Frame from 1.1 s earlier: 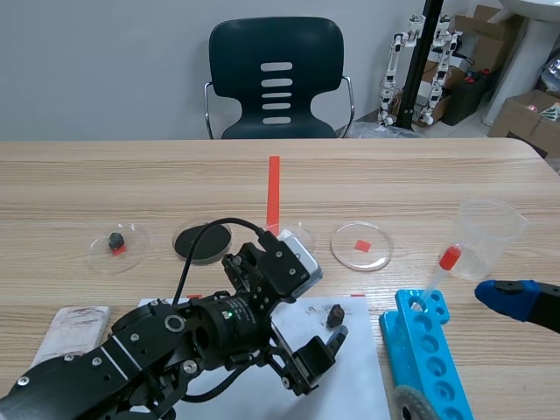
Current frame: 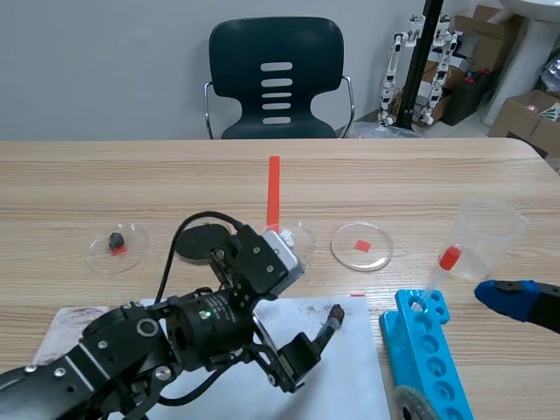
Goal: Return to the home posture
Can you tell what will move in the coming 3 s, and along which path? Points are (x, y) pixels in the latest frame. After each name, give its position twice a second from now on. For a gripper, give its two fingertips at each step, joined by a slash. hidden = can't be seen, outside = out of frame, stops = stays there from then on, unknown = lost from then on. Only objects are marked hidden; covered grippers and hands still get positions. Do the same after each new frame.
robot's left gripper: (286, 265)/(329, 316) (172, 233)/(224, 279) (90, 242)/(157, 299) (52, 272)/(123, 335) stops

